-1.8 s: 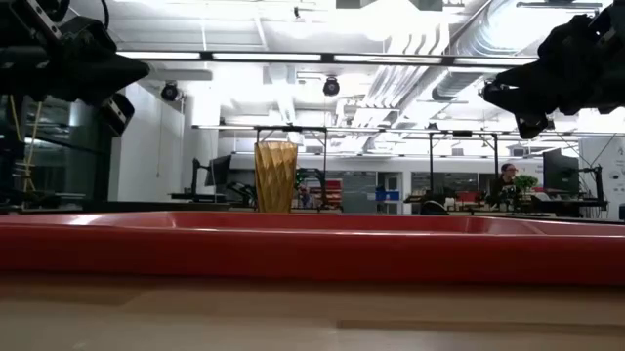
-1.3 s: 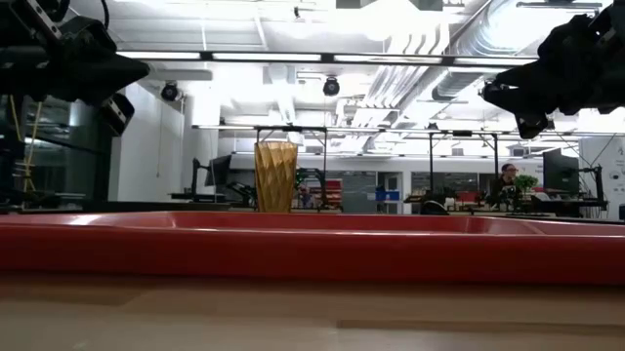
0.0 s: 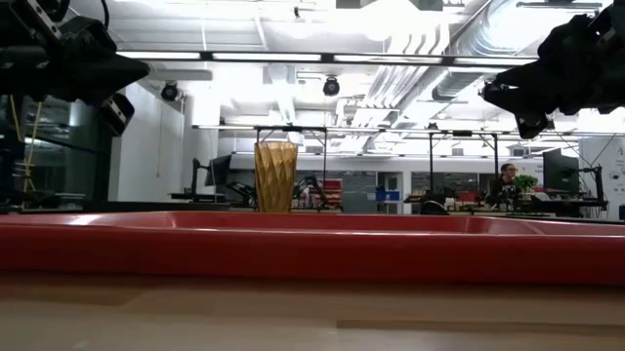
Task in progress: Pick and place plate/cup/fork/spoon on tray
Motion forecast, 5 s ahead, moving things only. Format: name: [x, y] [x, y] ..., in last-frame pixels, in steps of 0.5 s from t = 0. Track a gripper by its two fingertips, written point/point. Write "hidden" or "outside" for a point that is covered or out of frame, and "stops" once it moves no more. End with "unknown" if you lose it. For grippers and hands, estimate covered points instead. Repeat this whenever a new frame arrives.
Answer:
dark round plate: [152, 207] [152, 207] [152, 207] [152, 207] [152, 207] [152, 207] [152, 207] [152, 207] [133, 200] [109, 191] [166, 86]
robot's left gripper: [148, 73]/[148, 72] [148, 72]/[148, 72] [148, 72]/[148, 72] [148, 72]/[148, 72] [148, 72]/[148, 72] [172, 56]/[171, 53] [141, 150]/[160, 140] [123, 199]/[134, 201] [130, 214]/[140, 220] [138, 188]/[138, 188] [180, 54]/[180, 54]

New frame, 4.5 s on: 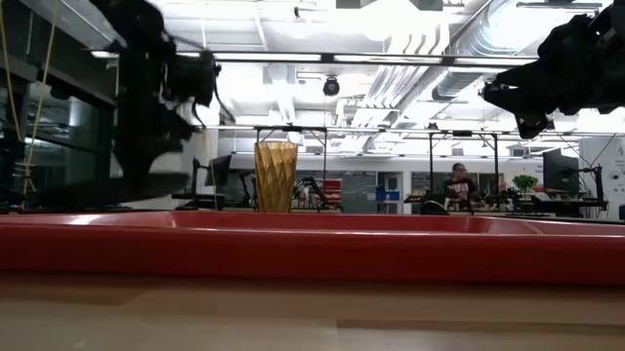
dark round plate: [109, 191] [166, 86] [298, 51] [319, 113] [340, 174] [353, 212] stops
robot's left gripper: [138, 188]/[138, 188] [180, 54]/[180, 54] [222, 37]/[222, 37] [247, 175]/[247, 175] [257, 185]/[249, 185] [274, 180]/[249, 172] [330, 46]/[330, 6] outside outside [217, 22]/[233, 2] [218, 25]/[235, 4]

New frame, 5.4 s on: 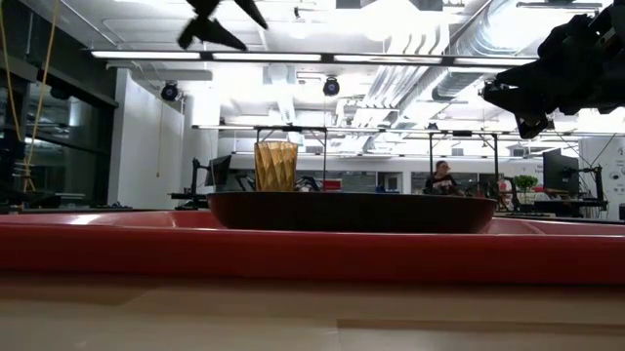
amber faceted cup: [275, 178] [275, 178] [275, 178] [275, 178] [279, 150] [247, 88] [206, 60] [191, 122] [192, 158] stops
robot's left gripper: [248, 50]/[266, 30] [245, 125]/[267, 117] [247, 157]/[270, 150] [252, 161]/[267, 156] [258, 142]/[259, 142] [234, 70]/[234, 70] [214, 32]/[214, 32] [208, 99]/[208, 99] [205, 126]/[205, 126] [206, 127]/[206, 125] [213, 126]/[213, 121]

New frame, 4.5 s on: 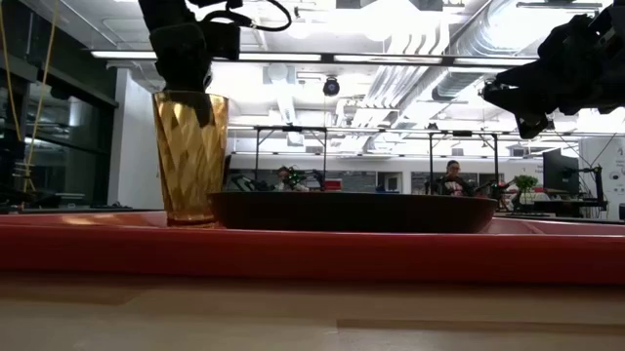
robot's left gripper: [206, 127]/[206, 125] [213, 126]/[213, 121] [223, 113]/[223, 104] [244, 41]/[246, 23] outside outside outside outside [227, 1]/outside stops
robot's right gripper: [498, 78]/[486, 95] [498, 78]/[486, 95] [498, 78]/[486, 95] [498, 78]/[486, 95] [498, 78]/[486, 95] [493, 49]/[483, 69] [513, 3]/[504, 25] [422, 114]/[435, 126] [380, 197]/[396, 202] [381, 224]/[397, 224] [389, 228]/[392, 228]

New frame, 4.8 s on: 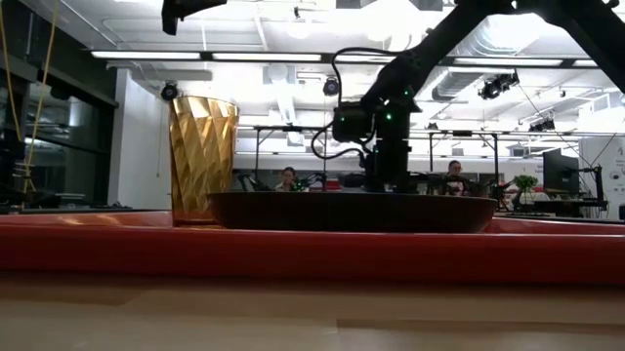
dark round plate: [353, 212] [353, 212] [353, 212] [353, 212] [334, 212] [317, 212] [309, 212] stops
red-handled fork: hidden hidden hidden [540, 175] [494, 193] [486, 204] [522, 216] [534, 231] stops
robot's right gripper: [384, 228]/[394, 228] [397, 193]/[398, 192] [453, 117]/[455, 117] [521, 177]/[525, 178] [488, 205]/[491, 206] [455, 203]/[458, 204] [520, 222]/[524, 222] [539, 239]/[550, 240] [524, 229]/[558, 233] [444, 142]/[478, 156] [417, 149]/[442, 158]

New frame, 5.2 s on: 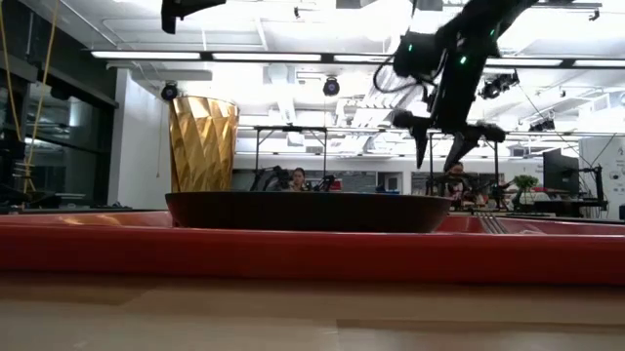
dark-handled spoon: hidden hidden hidden hidden [436, 140] [482, 179] [508, 218] [494, 232] stops
robot's left gripper: [226, 0]/outside outside outside [226, 0]/outside [226, 2]/outside outside outside outside outside outside outside
robot's right gripper: [417, 168]/[440, 173] [417, 215]/[440, 218] [426, 224]/[437, 225] [432, 205]/[432, 205] [415, 152]/[415, 152] [485, 192]/[485, 192] [480, 228]/[480, 228] [479, 237]/[486, 239] [463, 152]/[496, 164] [432, 36]/[439, 47] outside

